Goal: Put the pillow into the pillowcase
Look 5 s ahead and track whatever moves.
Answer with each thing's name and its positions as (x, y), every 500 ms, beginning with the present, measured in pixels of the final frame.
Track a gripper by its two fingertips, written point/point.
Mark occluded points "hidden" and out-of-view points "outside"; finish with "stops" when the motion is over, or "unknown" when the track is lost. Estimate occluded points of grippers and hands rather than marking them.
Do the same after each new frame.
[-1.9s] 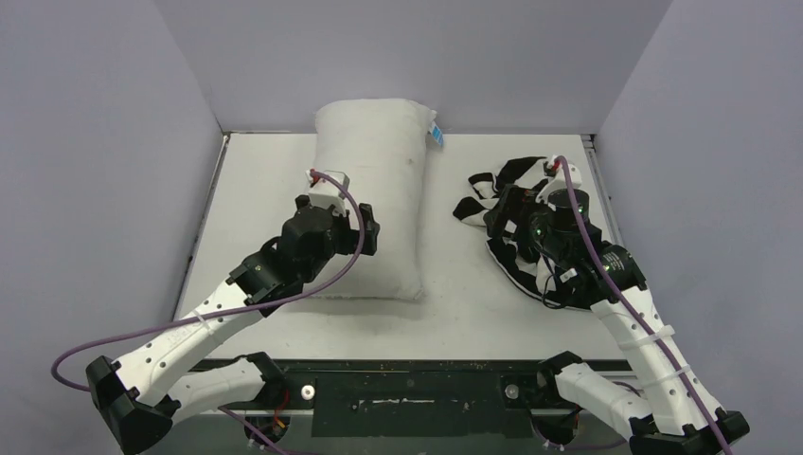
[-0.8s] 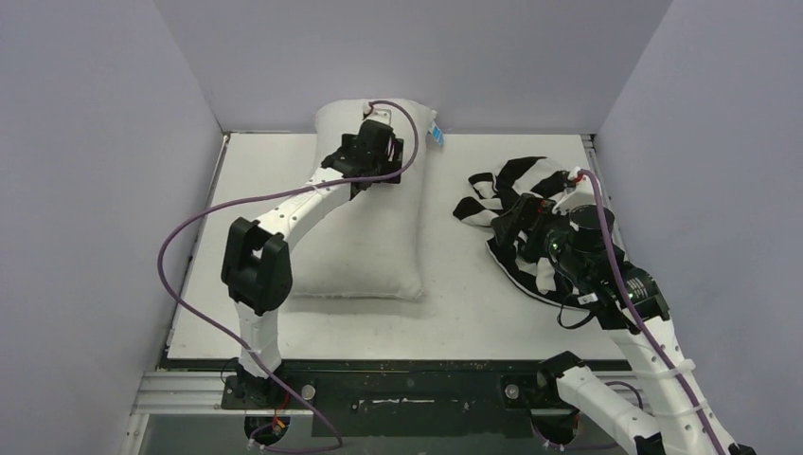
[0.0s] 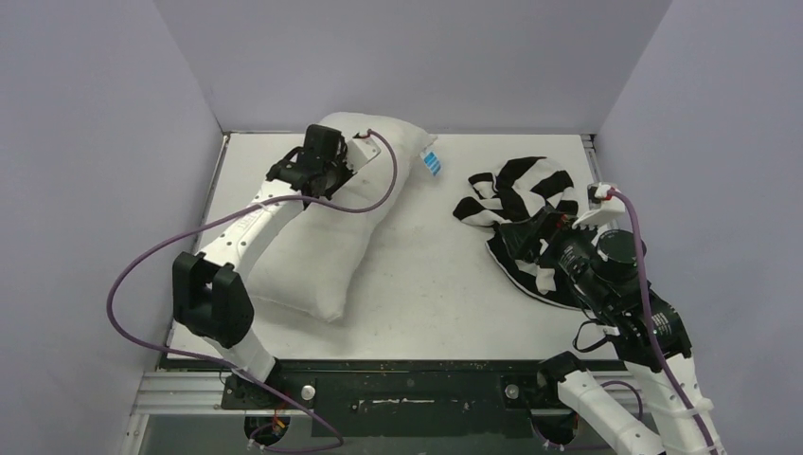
white pillow: (334, 214) (297, 224) stops
black and white striped pillowcase: (534, 229) (534, 229) (534, 229) (534, 229) (534, 229) (513, 242) (485, 258) (459, 274) (456, 273) stops
robot's left gripper: (328, 178)/(330, 181) (292, 194)/(293, 196) (286, 148)/(323, 179) (300, 190)/(339, 206) (285, 202)/(327, 211) (284, 206)/(324, 214) (277, 205)/(319, 212) (280, 206)/(321, 213) (297, 210)/(334, 217) (318, 215)/(348, 222) (313, 218)/(344, 227)
robot's right gripper: (501, 225)/(539, 227) (492, 226)/(531, 230) (494, 222)/(528, 239) (527, 248)/(547, 274) (508, 257)/(531, 278) (488, 254)/(510, 258) (425, 283)/(428, 282) (419, 283)/(443, 276) (436, 249)/(471, 245) (439, 225)/(457, 223) (424, 198)/(443, 195)

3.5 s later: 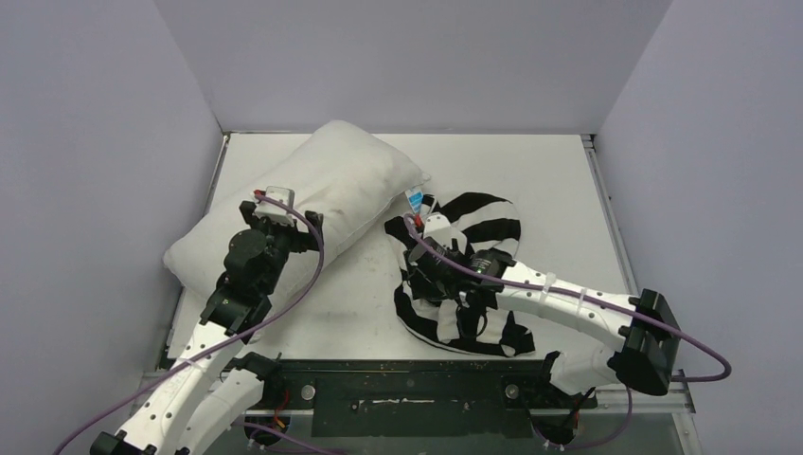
black and white striped pillowcase: (459, 274) (457, 273) (454, 272) (451, 271) (448, 270) (446, 269) (443, 268) (440, 267) (438, 267) stops
robot's left gripper: (279, 206)/(320, 213) (296, 209)/(333, 217) (317, 215)/(348, 222) (314, 219)/(345, 227) (309, 217)/(341, 225) (344, 218)/(369, 228) (390, 202)/(406, 223) (418, 206)/(419, 208) (357, 108)/(359, 109) (379, 227)/(380, 229) (380, 271)/(392, 281)
robot's right gripper: (416, 284)/(440, 277) (437, 250)/(472, 247) (439, 230)/(459, 227) (425, 198)/(444, 195) (430, 202)/(432, 201) (452, 152)/(455, 151) (453, 166)/(455, 164) (454, 171)/(456, 169) (507, 85)/(510, 84) (492, 215)/(495, 215) (476, 235)/(499, 239)

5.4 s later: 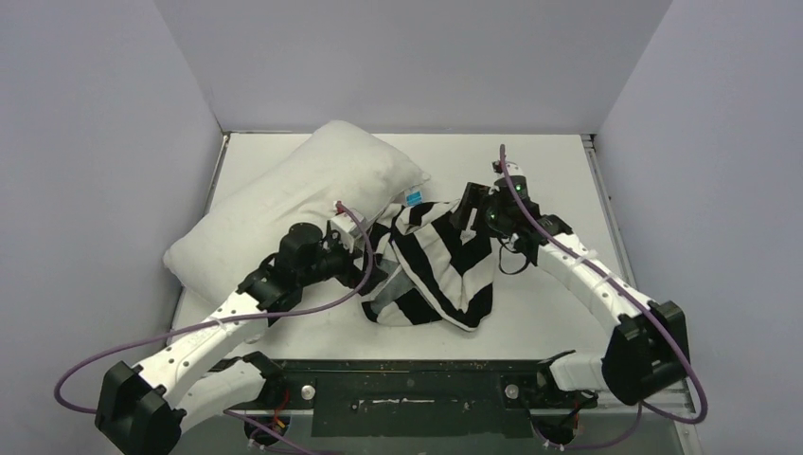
robot's left gripper: (363, 252)/(387, 273) (317, 228)/(354, 245) (285, 227)/(328, 236) (295, 231)/(336, 239) (362, 240)/(389, 245) (394, 247)/(416, 249) (408, 242)/(410, 242) (386, 223)/(388, 224) (359, 221)/(361, 221) (360, 212)/(362, 212) (360, 277)/(362, 278)
robot's right gripper: (453, 219)/(479, 224) (397, 239)/(424, 232) (405, 243)/(412, 240) (462, 213)/(466, 212) (464, 230)/(470, 229) (453, 248)/(474, 247) (449, 265)/(478, 264) (481, 262)/(483, 263) (536, 215)/(538, 216) (565, 165)/(568, 167) (539, 239)/(541, 240)

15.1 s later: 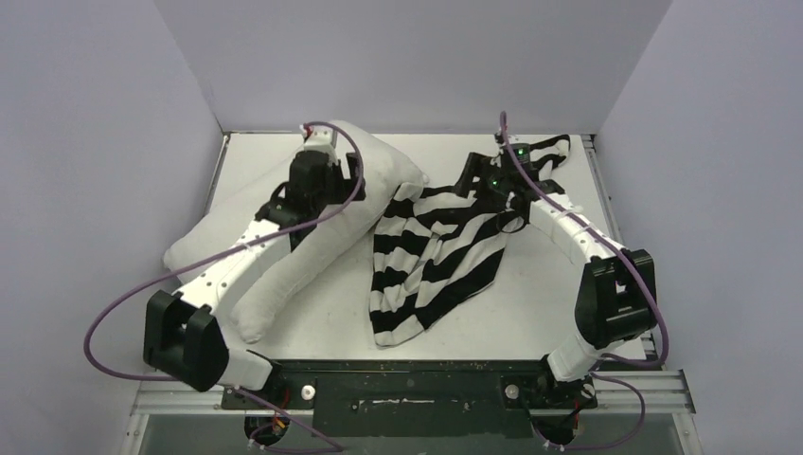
white pillow: (296, 224) (295, 225) (294, 227) (294, 232) (295, 237) (296, 243) (297, 248) (298, 253) (299, 258) (300, 264) (301, 269)
robot's left gripper: (330, 183)/(363, 181) (326, 145)/(359, 156) (349, 163)/(356, 166) (327, 144)/(329, 145) (327, 191)/(329, 193) (331, 218)/(333, 220) (326, 217)/(329, 219) (326, 218)/(328, 220) (327, 218)/(330, 220) (339, 227)/(341, 229) (365, 241)/(367, 243)
robot's right gripper: (455, 190)/(483, 197) (435, 214)/(468, 217) (439, 220)/(474, 222) (443, 222)/(474, 223) (442, 230)/(464, 236) (438, 230)/(453, 237) (432, 222)/(447, 228) (430, 225)/(446, 231) (439, 232)/(444, 234) (437, 208)/(440, 208) (431, 217)/(433, 216)

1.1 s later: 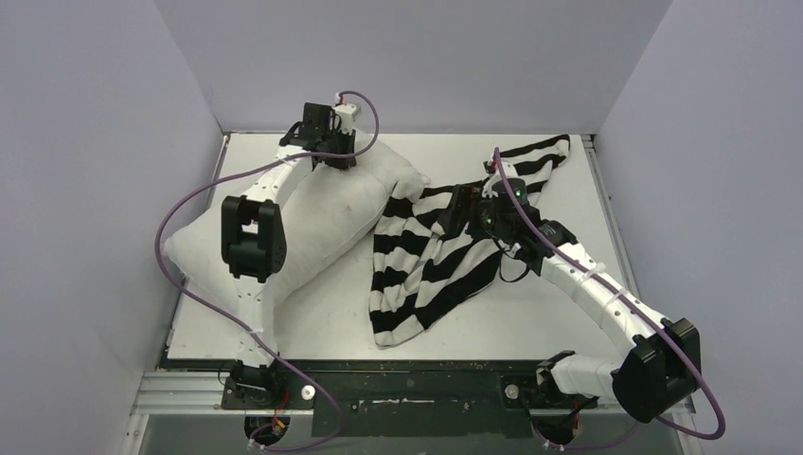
white pillow: (294, 227) (294, 233) (295, 238) (296, 243) (297, 249) (298, 254) (299, 259) (300, 264) (301, 270) (302, 275) (302, 279)
robot's left gripper: (351, 164)/(355, 165) (320, 142)/(322, 143) (329, 201)/(331, 202) (331, 220)/(334, 222) (326, 217)/(329, 219) (326, 218)/(328, 219) (328, 220)/(331, 221) (341, 228)/(343, 230) (370, 244)/(371, 247) (385, 262)/(386, 265) (353, 249)/(355, 252)
robot's right gripper: (439, 220)/(474, 222) (444, 221)/(472, 222) (442, 232)/(464, 239) (436, 230)/(452, 236) (431, 219)/(447, 225) (430, 228)/(445, 234) (442, 233)/(445, 234) (435, 204)/(437, 205) (433, 216)/(435, 215) (445, 242)/(447, 241) (439, 237)/(451, 235)

